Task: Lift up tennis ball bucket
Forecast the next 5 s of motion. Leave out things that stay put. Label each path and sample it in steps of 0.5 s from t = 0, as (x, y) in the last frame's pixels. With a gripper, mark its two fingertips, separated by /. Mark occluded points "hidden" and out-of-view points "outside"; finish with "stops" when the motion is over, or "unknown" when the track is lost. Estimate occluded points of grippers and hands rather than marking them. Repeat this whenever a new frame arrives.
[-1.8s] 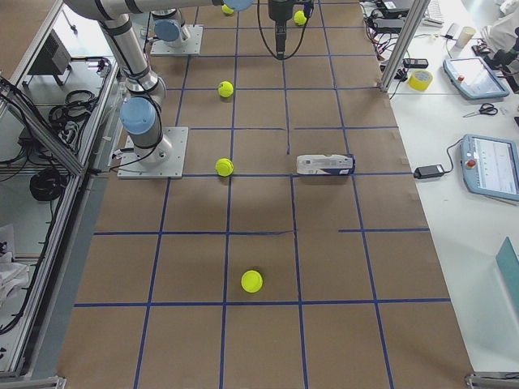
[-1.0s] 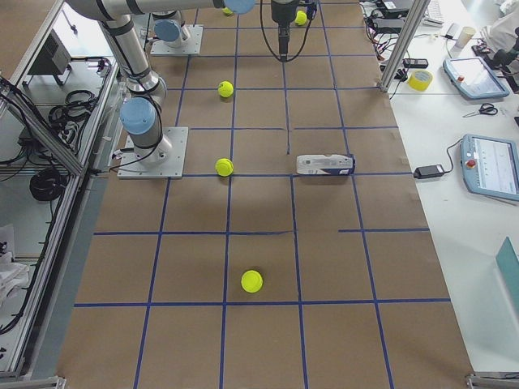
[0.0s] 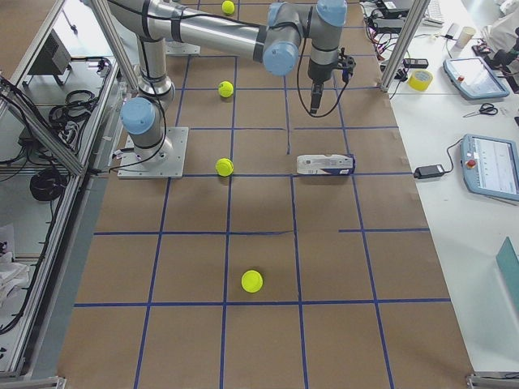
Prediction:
white and blue tennis ball can: (325, 165) (325, 165) (325, 165) (325, 165) (325, 165) (325, 165) (325, 165) (325, 165) (325, 165) (326, 163) (326, 154)
robot's right gripper: (315, 95)/(313, 113) (330, 133)/(330, 151) (333, 148)/(333, 166) (331, 153)/(331, 171) (329, 155)/(328, 173) (328, 156)/(328, 173) (327, 157)/(327, 175) (327, 159)/(326, 176) (326, 159)/(326, 176) (326, 161)/(326, 175) (328, 155)/(329, 169)

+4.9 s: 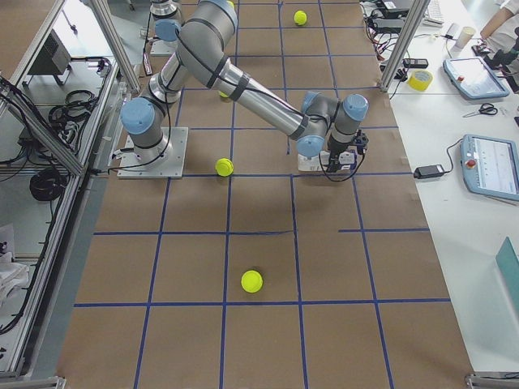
white and blue tennis ball can: (327, 161) (324, 135) (321, 110) (314, 87) (306, 70) (301, 69) (296, 68) (292, 66) stops
robot's right gripper: (327, 158)/(328, 172) (325, 139)/(329, 153) (317, 105)/(326, 116) (309, 84)/(322, 91) (297, 68)/(312, 70) (286, 66)/(301, 64) (284, 66)/(299, 65) (282, 67)/(299, 65) (284, 63)/(302, 61) (293, 57)/(312, 59) (301, 53)/(320, 57)

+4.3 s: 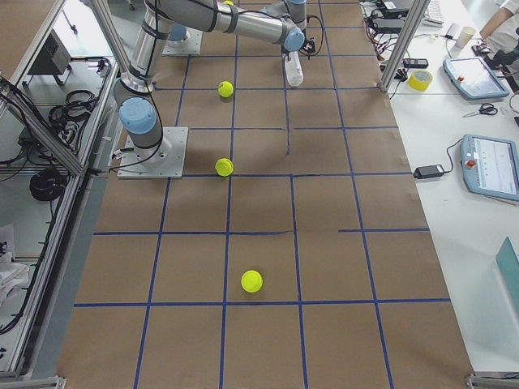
white and blue tennis ball can: (292, 66) (292, 66) (292, 66) (292, 66) (292, 66) (292, 66) (292, 66) (292, 67) (293, 67) (296, 64) (303, 52)
robot's left gripper: outside outside outside/(284, 5) (288, 20)/(292, 23) (293, 34)/(297, 34) (293, 44)/(297, 43) (290, 50)/(294, 50) (289, 52)/(293, 51) (290, 53)/(293, 53) (296, 49)/(297, 48) (305, 38)/(305, 38)
robot's right gripper: (289, 60)/(307, 59) (298, 54)/(318, 57) (302, 54)/(321, 61) (299, 50)/(313, 63) (290, 41)/(299, 57) (288, 37)/(294, 53) (288, 41)/(293, 57) (288, 45)/(292, 62) stops

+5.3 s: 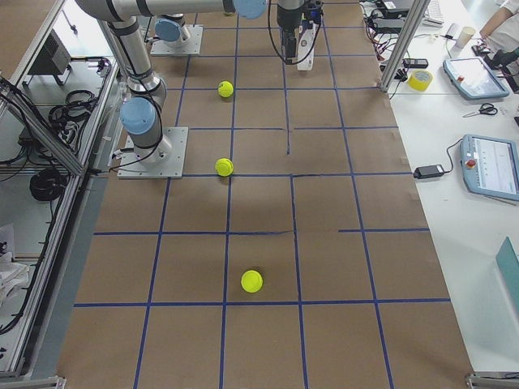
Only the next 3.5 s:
robot's left gripper: (310, 30)/(310, 30) (315, 24)/(315, 24) (315, 31)/(315, 31) (313, 37)/(313, 37) (312, 30)/(314, 37) (310, 13)/(313, 22) outside outside

